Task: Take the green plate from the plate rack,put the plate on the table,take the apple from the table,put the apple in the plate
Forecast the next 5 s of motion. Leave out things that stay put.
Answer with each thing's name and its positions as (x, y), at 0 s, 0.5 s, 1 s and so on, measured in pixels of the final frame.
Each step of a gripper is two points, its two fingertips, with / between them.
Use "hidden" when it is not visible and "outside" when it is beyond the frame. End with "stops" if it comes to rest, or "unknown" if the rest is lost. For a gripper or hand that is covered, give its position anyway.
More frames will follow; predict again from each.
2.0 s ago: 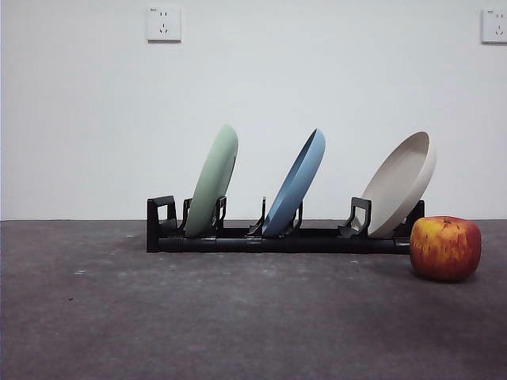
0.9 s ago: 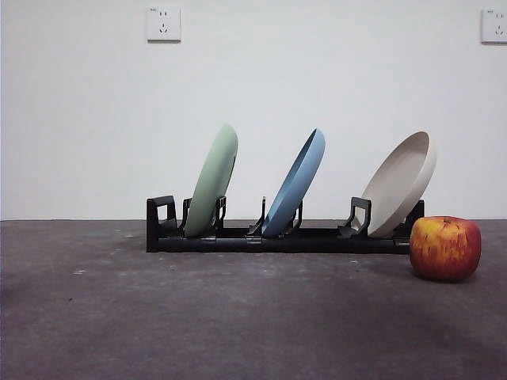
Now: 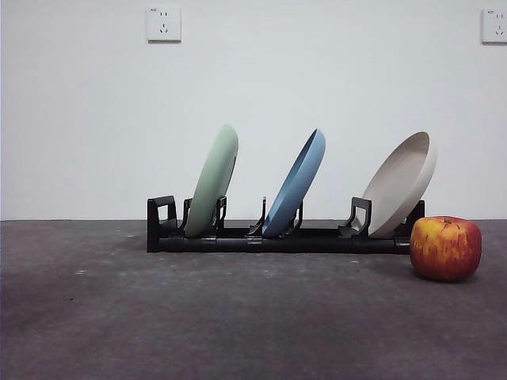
green plate: (212, 180) (212, 180) (212, 180) (212, 180) (212, 180) (212, 180) (211, 179) (206, 147) (206, 84) (244, 153) (240, 234)
left gripper: outside outside (26, 9)/(58, 0) (151, 60)/(190, 26) (193, 140)/(239, 124) (203, 163)/(242, 154) (215, 154)/(233, 154) (209, 113)/(225, 114) (211, 45)/(225, 49) (262, 138)/(269, 144) (255, 240)/(260, 251)

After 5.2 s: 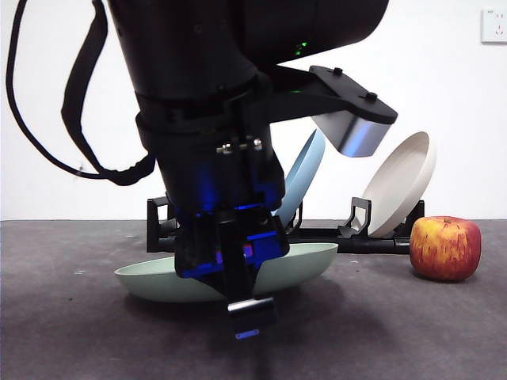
green plate: (227, 273) (242, 296) stops
red-yellow apple: (445, 248) (445, 248) (445, 248) (445, 248) (445, 248) (448, 243) (447, 233) (353, 187) (281, 262) stops
left gripper: (236, 287)/(242, 302) (253, 309)/(272, 358) (281, 143)/(335, 148) outside outside outside outside outside outside outside outside
right gripper: outside outside outside (430, 172)/(505, 186) (413, 221)/(487, 225) (414, 233)/(484, 231) (415, 231)/(480, 225) (319, 180)/(390, 181) (244, 262)/(316, 250) (238, 217)/(317, 217) outside

